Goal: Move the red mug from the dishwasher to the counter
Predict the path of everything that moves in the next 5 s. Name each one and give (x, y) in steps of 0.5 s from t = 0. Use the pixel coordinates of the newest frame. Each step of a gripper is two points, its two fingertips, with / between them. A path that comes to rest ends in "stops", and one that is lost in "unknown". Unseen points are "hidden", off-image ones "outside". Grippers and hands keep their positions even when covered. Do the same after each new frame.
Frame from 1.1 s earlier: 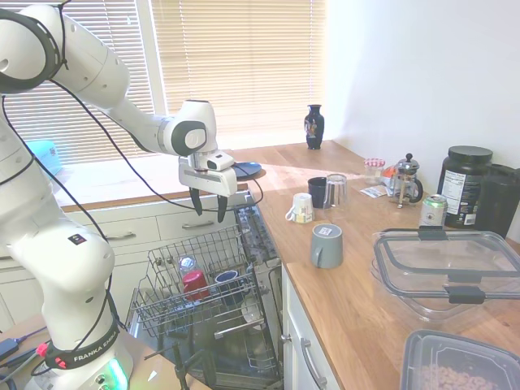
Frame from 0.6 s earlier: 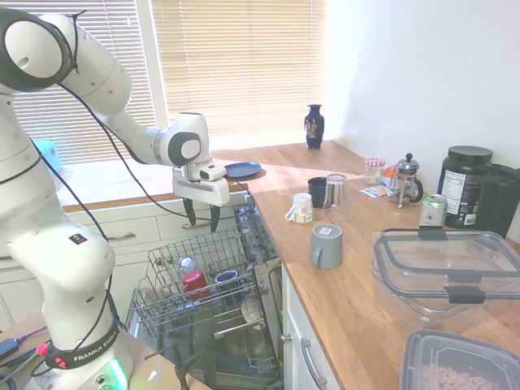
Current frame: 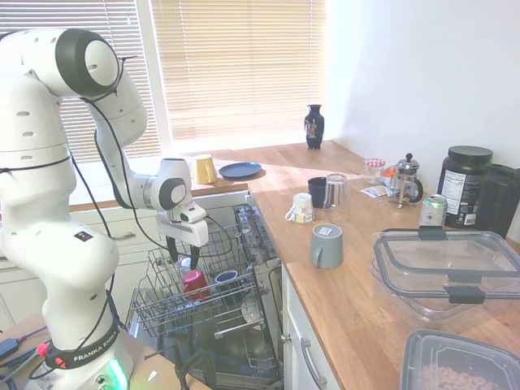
red mug: (195, 285) (195, 285) (195, 285) (195, 285) (195, 285) (194, 286) (193, 287) (194, 286) (198, 278) (207, 243) (218, 212)
gripper: (195, 264)/(178, 257) (194, 275)/(177, 271) (195, 279)/(177, 276) (199, 285)/(180, 283) (202, 287)/(182, 286) (201, 297)/(182, 295) (202, 296)/(183, 295) (196, 295)/(186, 294) (192, 294)/(189, 294) (193, 275)/(192, 275) (212, 208)/(211, 208)

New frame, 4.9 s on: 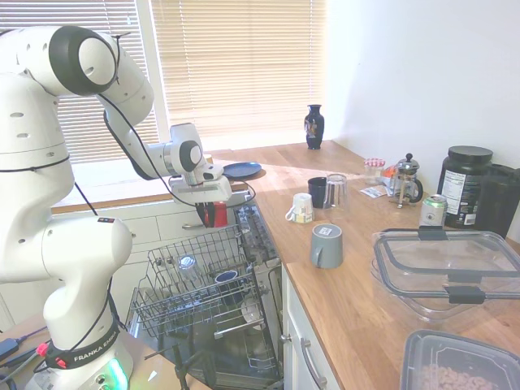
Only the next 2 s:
red mug: (214, 214) (234, 200) (253, 189) (268, 196) (276, 199)
gripper: (211, 225)/(209, 225) (231, 192)/(229, 192) (249, 199)/(248, 199) (264, 206)/(263, 205) (272, 208)/(271, 208)

